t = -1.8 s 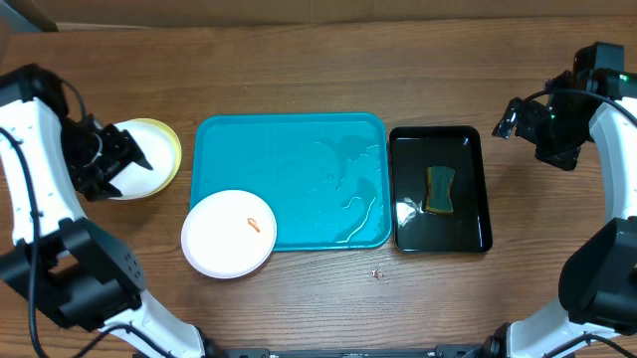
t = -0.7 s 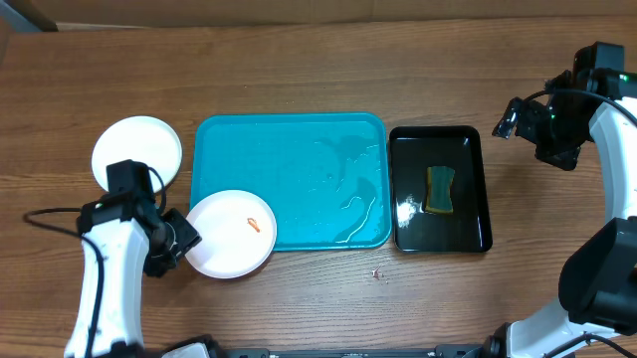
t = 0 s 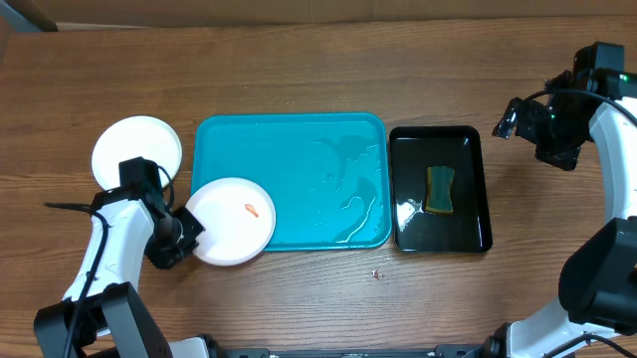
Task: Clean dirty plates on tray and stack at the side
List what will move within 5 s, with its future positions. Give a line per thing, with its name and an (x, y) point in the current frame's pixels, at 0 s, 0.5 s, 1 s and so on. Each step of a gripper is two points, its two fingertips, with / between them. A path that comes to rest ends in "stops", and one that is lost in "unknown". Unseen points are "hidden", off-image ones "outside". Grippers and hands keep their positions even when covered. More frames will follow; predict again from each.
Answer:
pale pink-white plate: (230, 221) (268, 179) (289, 178) (297, 181) (301, 184) stops
robot's left gripper: (192, 251)/(192, 251) (223, 193)/(223, 193) (238, 186)/(253, 181) (249, 198)/(260, 195) (257, 190)/(260, 189) (248, 194)/(264, 190) (249, 199)/(267, 195) (249, 202)/(267, 198) (250, 202)/(267, 198) (254, 197)/(266, 194) (258, 197)/(262, 196)
robot's right gripper: (494, 134)/(537, 157) (494, 134)/(537, 157) (501, 124)/(546, 144) (487, 116)/(527, 136) (474, 145)/(499, 159) (431, 200)/(453, 204) (428, 214)/(446, 216) (424, 175)/(457, 180) (430, 192)/(442, 194) (431, 194)/(431, 194) (446, 175)/(447, 175)

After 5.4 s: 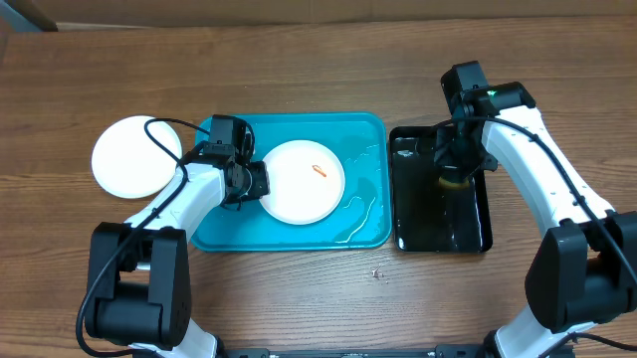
pale pink-white plate: (302, 182) (299, 184) (298, 184) (298, 185) (297, 185) (297, 185) (299, 184) (302, 184) (302, 180) (307, 151) (357, 116)
green and yellow sponge: (453, 169) (446, 169) hidden hidden hidden (294, 162) (366, 167) (439, 173) stops
robot's left gripper: (255, 188)/(258, 187) (255, 190)/(255, 190) (255, 190)/(255, 190) (255, 190)/(256, 190) (255, 190)/(255, 190) (253, 191)/(254, 190) (251, 193)/(260, 191) (258, 193)/(261, 193) (258, 197)/(262, 197) (253, 139)/(253, 139) (314, 108)/(314, 108)
robot's right gripper: (457, 167)/(457, 167) (448, 167)/(448, 167) (367, 154)/(367, 154) (333, 163)/(333, 163) (320, 172)/(320, 172) (299, 178)/(299, 178) (413, 128)/(413, 128) (435, 175)/(442, 176) (463, 121)/(503, 141) (482, 120)/(521, 144) (482, 120)/(521, 143)

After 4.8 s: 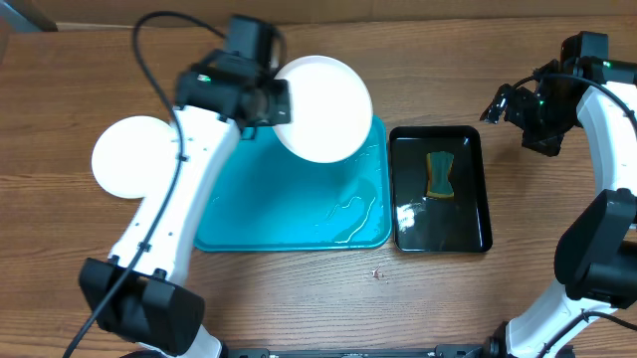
pale pink-white plate: (321, 108) (409, 128) (420, 144) (297, 115) (158, 140) (135, 156) stops
robot's left gripper: (276, 108)/(276, 108) (367, 119)/(367, 119) (397, 131)/(397, 131) (259, 102)/(259, 102) (95, 164)/(96, 163) (95, 181)/(126, 144) (138, 154)/(166, 123) stops
robot's right gripper: (482, 120)/(521, 143) (482, 120)/(521, 143) (482, 120)/(521, 143) (482, 120)/(521, 143) (482, 120)/(521, 143) (482, 120)/(521, 143) (482, 120)/(521, 143) (482, 119)/(521, 142) (496, 115)/(557, 118) (621, 301)/outside (512, 210)/(587, 192)

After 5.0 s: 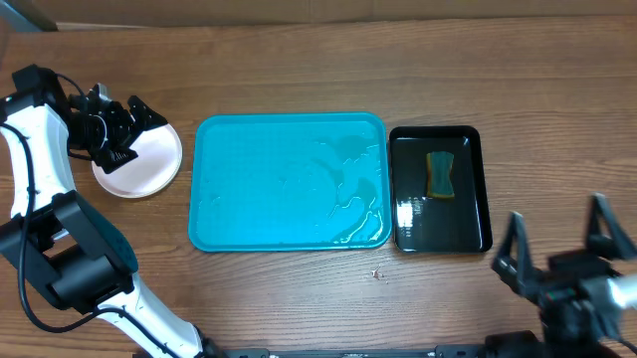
robot's left gripper: (139, 153)/(166, 122) (139, 153)/(166, 122) (139, 153)/(166, 122) (139, 153)/(166, 122) (134, 137)/(167, 109) (117, 118)/(184, 112) (146, 203)/(212, 205) (127, 198)/(206, 213) (152, 196)/(208, 194) (168, 216)/(215, 205) (168, 216)/(216, 205)
robot's right gripper: (512, 210)/(587, 192) (459, 201)/(513, 190) (448, 209)/(500, 198) stops

